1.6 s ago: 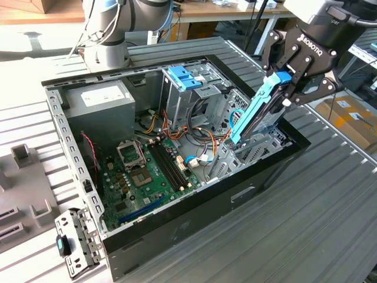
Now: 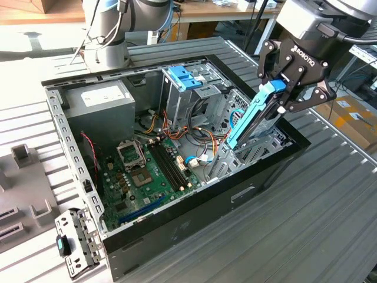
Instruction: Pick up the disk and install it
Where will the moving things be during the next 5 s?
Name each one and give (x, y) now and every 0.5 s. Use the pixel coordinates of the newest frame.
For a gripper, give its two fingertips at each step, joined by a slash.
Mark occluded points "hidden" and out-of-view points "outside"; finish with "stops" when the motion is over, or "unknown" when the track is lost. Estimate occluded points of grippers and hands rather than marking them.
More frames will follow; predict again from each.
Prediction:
hard disk in blue caddy: (259, 115) (258, 117) (256, 119) (255, 121) (254, 122) (254, 123) (253, 125) (252, 126) (252, 126) (250, 130) (244, 139)
gripper: (261, 105)/(270, 116) (260, 107)/(269, 117) (258, 109)/(268, 119) (257, 110)/(267, 121) (257, 111)/(266, 122) (256, 112)/(265, 123) (256, 113)/(264, 124) (254, 115)/(263, 126) stops

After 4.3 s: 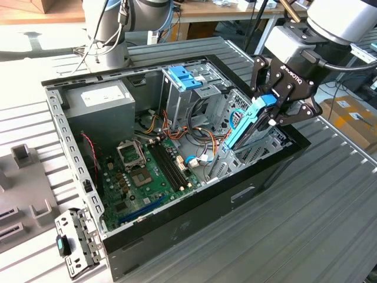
hard disk in blue caddy: (252, 126) (246, 135) (242, 142) (239, 147) (237, 151) stops
gripper: (254, 116)/(263, 127) (253, 114)/(264, 128) (253, 114)/(264, 128) (257, 105)/(269, 119) (259, 109)/(263, 114) (259, 112)/(259, 112) (258, 113)/(259, 113) (256, 116)/(257, 117) (255, 120)/(255, 120) (253, 124)/(253, 124) (251, 130)/(251, 130)

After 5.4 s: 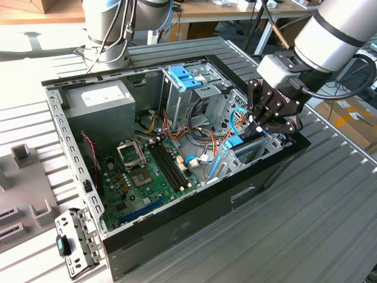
gripper: (251, 132)/(251, 132) (256, 129)/(256, 130) (259, 127)/(259, 127) (264, 124)/(264, 124) (267, 121)/(268, 121) stops

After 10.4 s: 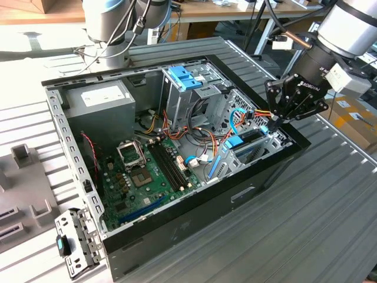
gripper: (272, 126)/(272, 127) (272, 127)/(272, 127) (270, 126)/(273, 127) (265, 125)/(279, 128) (267, 123)/(281, 127) (271, 119)/(285, 123) (276, 115)/(289, 119) (279, 113)/(292, 116) stops

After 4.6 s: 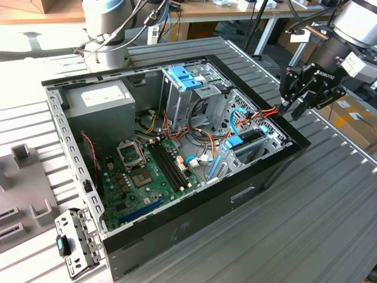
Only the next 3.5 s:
gripper: (282, 111)/(294, 115) (278, 112)/(291, 116) (277, 113)/(290, 116) (277, 113)/(289, 116) (277, 113)/(290, 116) (282, 114)/(285, 115) stops

